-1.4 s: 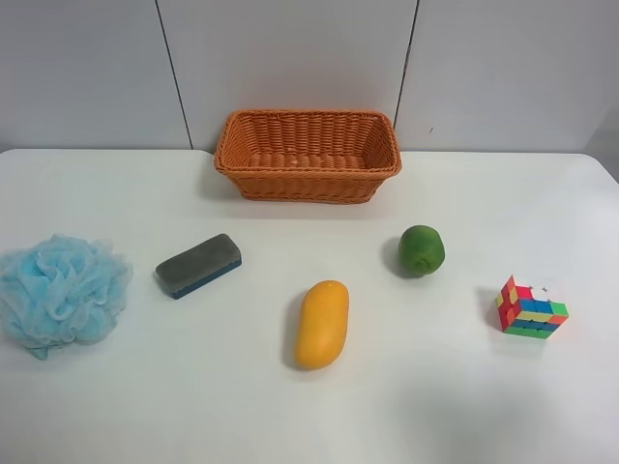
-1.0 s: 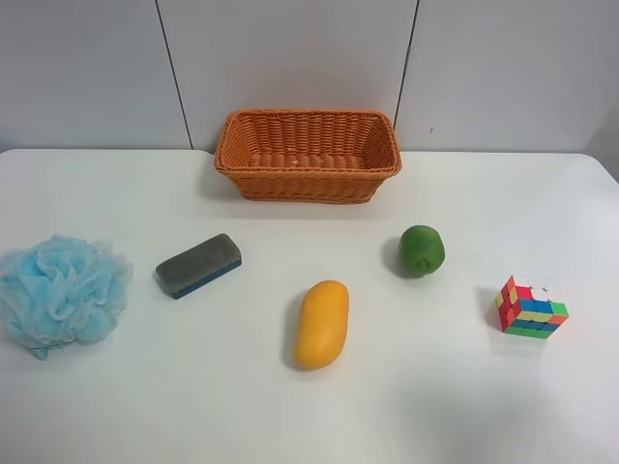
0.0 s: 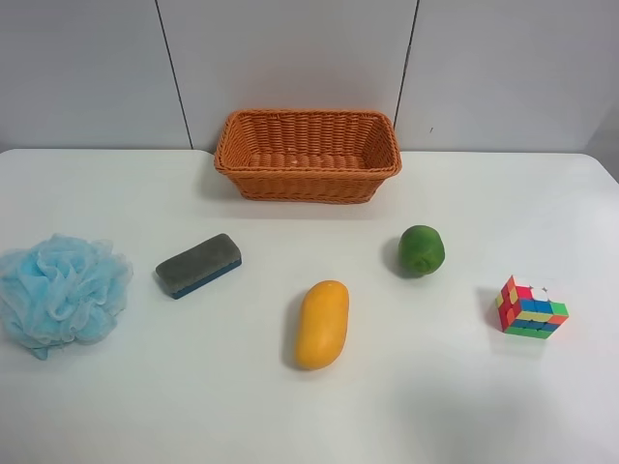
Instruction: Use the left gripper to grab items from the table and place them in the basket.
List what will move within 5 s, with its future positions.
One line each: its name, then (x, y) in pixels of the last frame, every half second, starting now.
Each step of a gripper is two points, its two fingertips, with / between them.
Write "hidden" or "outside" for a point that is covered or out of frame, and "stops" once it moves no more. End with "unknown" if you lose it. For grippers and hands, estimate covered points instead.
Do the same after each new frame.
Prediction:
gray and blue board eraser: (198, 266) (198, 266) (198, 266) (198, 266) (198, 266) (203, 267) (204, 262) (201, 217) (222, 126) (263, 125) (291, 132)
black robot gripper: outside (109, 199)/(105, 197) (183, 251)/(167, 241) (217, 284)/(182, 255) (222, 297)/(177, 257) (216, 292)/(187, 264) (212, 283)/(191, 262) (212, 238)/(188, 218) (237, 143)/(208, 125) (277, 138)/(248, 124) (304, 142)/(275, 131)

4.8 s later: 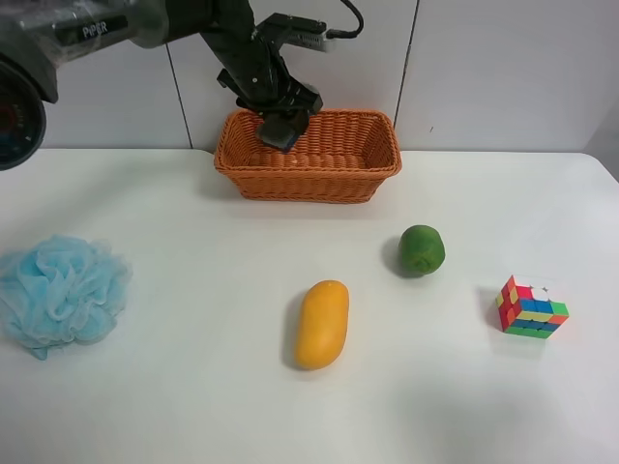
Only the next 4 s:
gray and blue board eraser: (287, 124) (296, 144) (304, 162) stops
black robot gripper: (301, 134)/(272, 124) (310, 152)/(281, 143) (318, 165)/(284, 155) (312, 145)/(255, 129) (257, 99)/(193, 88) outside outside outside outside

